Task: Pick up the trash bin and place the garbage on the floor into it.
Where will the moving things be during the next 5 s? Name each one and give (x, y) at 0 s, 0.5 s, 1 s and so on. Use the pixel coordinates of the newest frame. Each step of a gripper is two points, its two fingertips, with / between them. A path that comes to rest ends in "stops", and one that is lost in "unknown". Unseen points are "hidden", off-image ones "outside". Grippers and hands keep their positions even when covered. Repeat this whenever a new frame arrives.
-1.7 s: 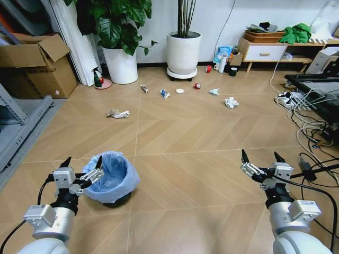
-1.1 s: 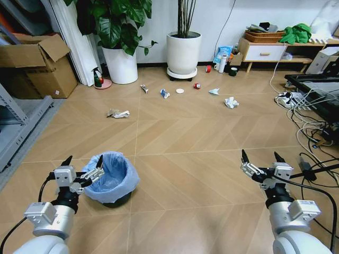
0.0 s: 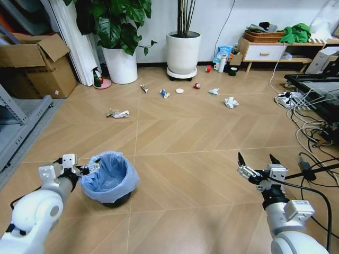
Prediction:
trash bin with blue liner: (111, 179) (111, 179) (111, 179) (111, 178) (111, 178) (111, 175) (105, 162) (102, 153) stops
crumpled brown and white paper: (118, 114) (118, 114) (118, 114) (118, 114) (118, 114) (118, 114) (118, 114) (118, 115) (122, 117) (130, 123) (139, 132)
black and white tube-shaped wrapper: (144, 88) (144, 88) (144, 88) (144, 88) (144, 88) (144, 88) (144, 88) (144, 89) (147, 91) (154, 94) (162, 100)
crushed blue paper cup: (165, 94) (165, 94) (165, 94) (165, 94) (165, 94) (165, 94) (165, 94) (165, 94) (169, 96) (177, 100) (186, 107)
white round lid: (180, 91) (180, 91) (180, 91) (180, 91) (180, 91) (180, 91) (180, 91) (180, 92) (184, 93) (192, 97) (202, 103)
robot's left gripper: (77, 162)/(99, 160) (83, 162)/(102, 160) (81, 168)/(98, 166) (82, 170)/(97, 169) (89, 171)/(94, 170) (91, 168)/(91, 168) (77, 157)/(78, 157) (77, 152)/(77, 152) (78, 150)/(79, 150) stops

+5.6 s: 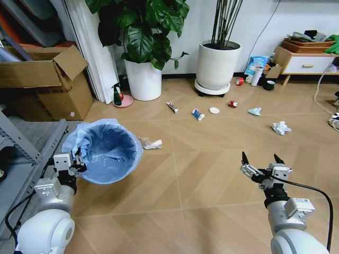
trash bin with blue liner: (103, 151) (103, 151) (103, 151) (103, 151) (105, 152) (106, 154) (107, 156) (108, 158) (109, 159) stops
crumpled brown and white paper: (150, 143) (159, 157) (168, 176) (172, 194) (172, 200) (172, 199) (172, 199) (171, 199) (170, 200) (171, 196) (175, 187)
black and white tube-shaped wrapper: (172, 107) (183, 115) (191, 126) (195, 136) (196, 139) stops
crushed blue paper cup: (198, 115) (211, 124) (222, 136) (229, 147) (230, 151) stops
white round lid: (214, 111) (228, 119) (239, 129) (247, 140) (249, 143) stops
robot's left gripper: (79, 148)/(79, 148) (79, 148)/(79, 148) (79, 148)/(79, 148) (79, 148)/(79, 148) (84, 148)/(84, 148) (79, 148)/(79, 148) (79, 149)/(79, 149) (85, 157)/(85, 157) stops
robot's right gripper: (272, 155)/(245, 153) (272, 155)/(245, 153) (272, 155)/(245, 153) (271, 156)/(244, 154) (251, 156)/(228, 160) (217, 169)/(203, 180) (186, 184)/(176, 197) (171, 189)/(160, 201) (173, 194)/(162, 205) (171, 197)/(165, 203) (172, 198)/(171, 199)

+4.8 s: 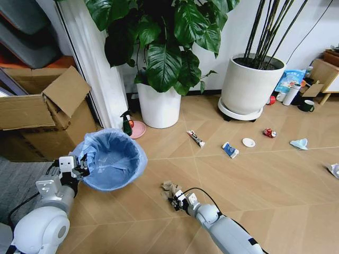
trash bin with blue liner: (110, 160) (112, 160) (123, 170) (125, 171) (126, 170) (126, 169) (126, 168) (125, 167) (126, 167) stops
crumpled brown and white paper: (172, 192) (179, 178) (175, 129) (158, 128) (138, 139) (118, 151) (122, 165) (127, 178) (129, 180) stops
black and white tube-shaped wrapper: (196, 139) (196, 139) (196, 139) (196, 139) (196, 139) (196, 139) (196, 139) (196, 139) (194, 139) (191, 139) (185, 141)
crushed blue paper cup: (230, 150) (230, 150) (230, 150) (230, 150) (230, 150) (230, 150) (230, 150) (230, 150) (228, 150) (226, 151) (219, 154)
robot's left gripper: (85, 155)/(86, 155) (88, 156)/(88, 156) (100, 165)/(100, 165) (109, 167)/(109, 167) (107, 164)/(107, 164) (105, 162)/(105, 162) (102, 161)/(102, 161) stops
robot's right gripper: (171, 198)/(169, 200) (175, 185)/(175, 185) (175, 134)/(175, 134) (110, 136)/(110, 136) (114, 151)/(108, 156) (122, 150)/(108, 162) (128, 149)/(111, 163) (156, 130)/(139, 140) (206, 140)/(189, 146) (216, 143)/(199, 149) (215, 145)/(198, 151)

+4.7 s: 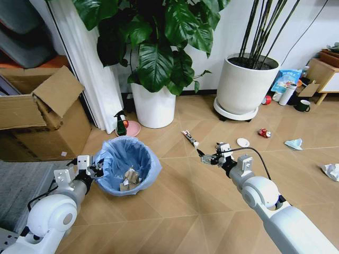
trash bin with blue liner: (127, 166) (128, 165) (128, 165) (128, 165) (127, 164) (124, 165) (118, 167) (118, 165) stops
crumpled brown and white paper: (130, 179) (131, 179) (131, 179) (131, 179) (131, 178) (127, 179) (122, 181) (122, 179) stops
black and white tube-shaped wrapper: (190, 139) (181, 143) (173, 148) (166, 158) (162, 176) (160, 183) stops
crushed blue paper cup: (225, 151) (216, 156) (207, 161) (202, 173) (201, 193) hidden hidden hidden hidden hidden hidden
white round lid: (243, 142) hidden hidden hidden (226, 187) (226, 188) stops
robot's left gripper: (103, 160)/(103, 160) (103, 159)/(103, 159) (103, 159)/(103, 159) (103, 159)/(104, 159) (102, 158)/(102, 158) (99, 160)/(100, 160) (93, 163)/(93, 163) (92, 160)/(93, 160) stops
robot's right gripper: (215, 144)/(199, 149) (215, 145)/(199, 151) (216, 147)/(199, 153) (215, 147)/(198, 153) (210, 147)/(193, 154) (198, 158)/(183, 166) (168, 175)/(155, 184) (168, 179)/(156, 188) (165, 181)/(155, 189) (162, 185)/(158, 189) (162, 186)/(162, 186)

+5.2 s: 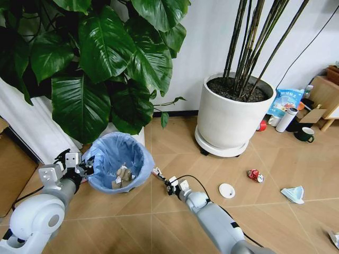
trash bin with blue liner: (119, 163) (125, 167) (137, 173) (145, 172) (143, 171) (141, 169) stops
crumpled brown and white paper: (122, 177) (127, 181) (137, 185) (145, 185) (142, 183) (139, 182) stops
black and white tube-shaped wrapper: (162, 178) (174, 151) (169, 131) (151, 139) (145, 155) (139, 167) stops
robot's left gripper: (93, 158)/(93, 158) (99, 162)/(99, 162) (114, 168)/(114, 168) (123, 164)/(123, 164) (121, 163)/(121, 163) (116, 162)/(116, 162) (116, 160)/(116, 160) (118, 161)/(118, 161) (117, 161)/(117, 161) stops
robot's right gripper: (164, 184)/(164, 184) (179, 159)/(179, 159) (174, 133)/(174, 133) (151, 152)/(151, 152) (147, 151)/(139, 157) (192, 136)/(175, 143) (218, 175)/(203, 182) (209, 192)/(195, 199) (203, 195)/(189, 202) (200, 200)/(192, 204) (197, 201)/(195, 202)

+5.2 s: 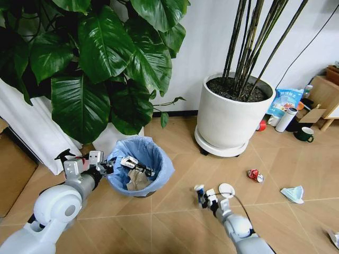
trash bin with blue liner: (140, 167) (145, 170) (146, 170) (148, 169) (150, 169) (147, 167) stops
crumpled brown and white paper: (138, 179) (142, 183) (143, 182) (144, 182) (146, 181) (143, 179) stops
black and white tube-shaped wrapper: (137, 166) (141, 169) (142, 169) (144, 169) (145, 168) (141, 167) stops
crushed blue paper cup: (201, 196) (204, 152) (189, 159) (175, 166) (160, 173) stops
robot's left gripper: (115, 159)/(115, 159) (120, 161)/(120, 161) (128, 162)/(129, 162) (127, 161)/(127, 161) (126, 160)/(126, 160) (123, 159)/(123, 159) stops
robot's right gripper: (199, 191)/(198, 192) (202, 149)/(201, 150) (158, 143)/(156, 144) (150, 146)/(143, 151) (159, 139)/(143, 150) (221, 145)/(205, 151) (240, 177)/(224, 178) (242, 188)/(226, 186) (238, 193)/(224, 190) (233, 192)/(227, 191) (229, 185)/(229, 185)

